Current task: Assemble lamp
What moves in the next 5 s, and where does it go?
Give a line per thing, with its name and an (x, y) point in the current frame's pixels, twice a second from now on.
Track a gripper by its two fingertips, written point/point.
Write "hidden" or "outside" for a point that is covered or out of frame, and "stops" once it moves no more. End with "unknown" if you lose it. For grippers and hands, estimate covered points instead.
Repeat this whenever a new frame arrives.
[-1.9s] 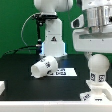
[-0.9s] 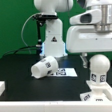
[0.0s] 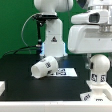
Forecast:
white lamp bulb: (99, 70) (98, 69) (97, 69) (96, 69) (97, 69) stops
white lamp base: (96, 95) (95, 94) (94, 94) (94, 93) (95, 94) stops
gripper: (91, 68)/(106, 67) (89, 67)/(109, 68) (88, 66)/(106, 69) (89, 66)/(106, 69) (90, 57)/(111, 60) (91, 50)/outside (79, 46)/(99, 47) (71, 44)/(91, 44) (70, 45)/(90, 43) (70, 45)/(89, 43) (58, 57)/(75, 58)

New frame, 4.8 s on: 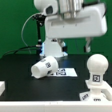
gripper: (67, 50)/(86, 49) (47, 59)/(63, 61) (42, 62)/(58, 64) (34, 66)/(49, 68) (29, 63)/(44, 65) (28, 64)/(42, 66) (30, 64)/(43, 67) (33, 67)/(44, 70) (32, 66)/(44, 69) (34, 71)/(45, 74) (38, 70)/(49, 74)

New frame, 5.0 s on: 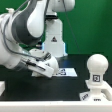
white lamp shade: (46, 67) (46, 67) (45, 63) (50, 50) (52, 45) (59, 37) (63, 40) (68, 37) (80, 38) (93, 44) (97, 56)
gripper: (38, 70)/(49, 74) (42, 72)/(44, 73) (44, 68)/(45, 68) (49, 55)/(49, 55) (53, 44)/(54, 44) (61, 32)/(62, 32) (68, 29)/(69, 28) (76, 25)/(78, 25) (91, 23)/(92, 23) (103, 32)/(105, 31) (108, 46)/(110, 45)

